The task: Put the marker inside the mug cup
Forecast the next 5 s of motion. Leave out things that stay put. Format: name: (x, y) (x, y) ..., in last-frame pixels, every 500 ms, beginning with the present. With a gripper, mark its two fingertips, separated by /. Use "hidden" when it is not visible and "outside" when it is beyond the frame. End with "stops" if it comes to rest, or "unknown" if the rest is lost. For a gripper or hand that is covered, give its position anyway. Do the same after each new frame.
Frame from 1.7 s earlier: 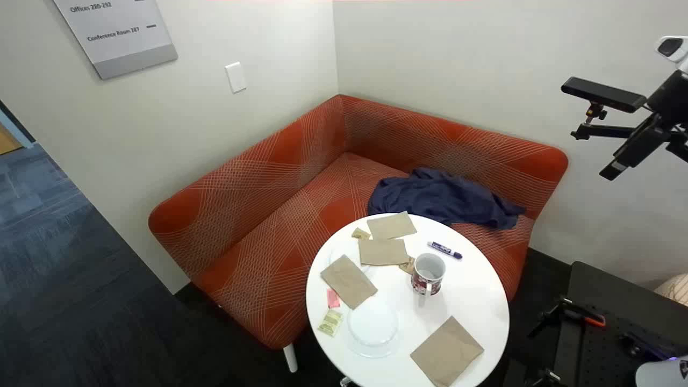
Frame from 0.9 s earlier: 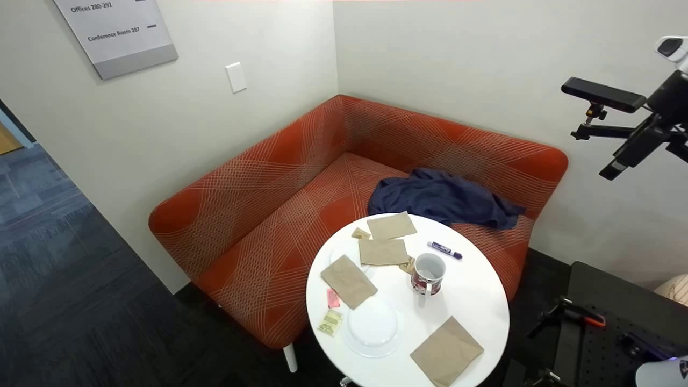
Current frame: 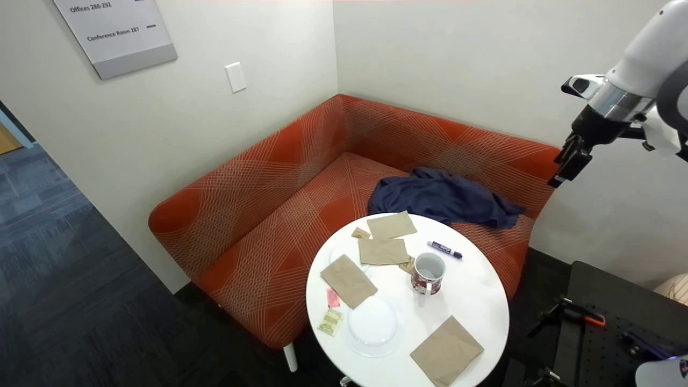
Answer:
gripper: (556, 163)/(551, 184) (521, 177)/(516, 199) (507, 196)/(500, 217) (497, 215)/(490, 237) (486, 226)/(477, 247) (485, 226)/(475, 245) (467, 229)/(458, 248) (461, 230)/(451, 248) (460, 233)/(450, 250) (457, 233)/(447, 249) (446, 233)/(437, 249)

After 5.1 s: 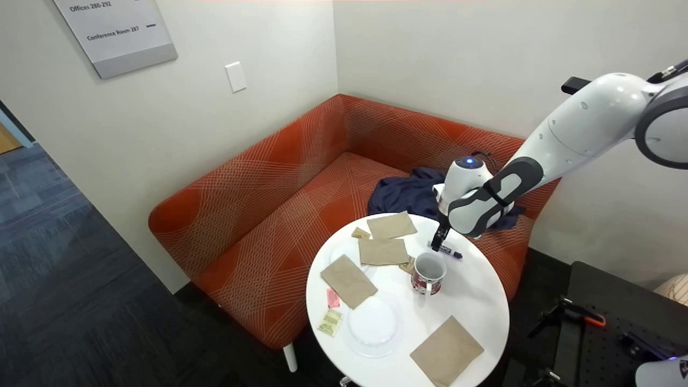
purple marker: (445, 250) (445, 250) (446, 236) (449, 222) (456, 207) (461, 202) (463, 200) (453, 206) (440, 213) (438, 217) (444, 220)
gripper: (444, 233)/(436, 249) (436, 242)/(433, 248) (436, 238)/(434, 241) (438, 216)/(436, 220) (445, 201)/(443, 205) (448, 193)/(447, 197) (451, 194)/(449, 198) (439, 201)/(438, 206) (424, 208)/(425, 212) (422, 213)/(425, 218) (438, 215)/(443, 219)

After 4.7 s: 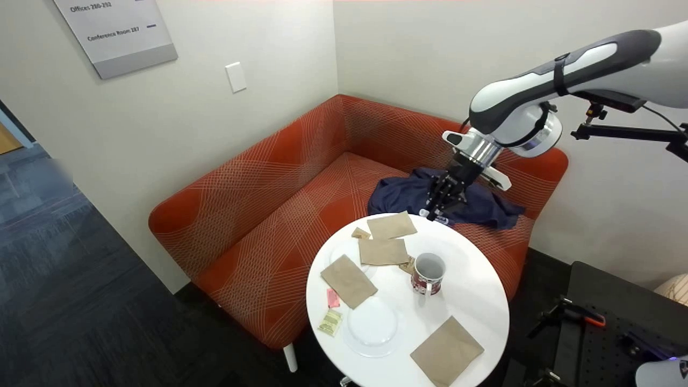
purple marker: (437, 218) (447, 220) (457, 222) (458, 227) (458, 232) (455, 235) (447, 239) (443, 246) (439, 252) (436, 257) (433, 261)
gripper: (425, 215)/(429, 219) (444, 215)/(450, 219) (451, 221)/(459, 224) (451, 224)/(459, 227) (452, 232)/(460, 235) (450, 232)/(458, 235) (441, 235)/(449, 237) (438, 243)/(445, 246) (434, 250)/(441, 252) (431, 254)/(438, 257) (427, 258)/(434, 261)

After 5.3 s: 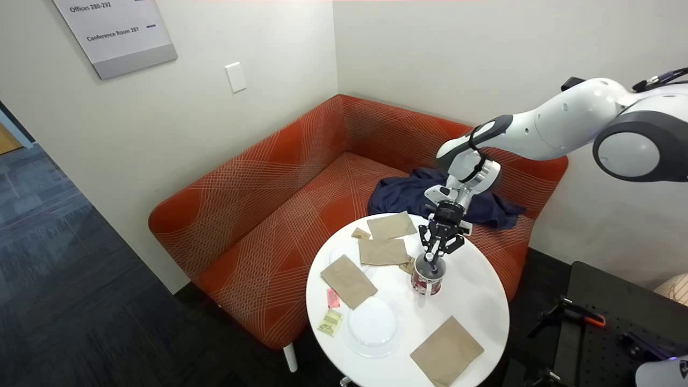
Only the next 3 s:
purple marker: (431, 263) (430, 269) (429, 274) stops
gripper: (427, 261)/(433, 264) (420, 258)/(441, 266) (418, 252)/(448, 263) (416, 248)/(445, 259) (415, 229)/(446, 241) (428, 209)/(464, 221) (444, 189)/(485, 200)

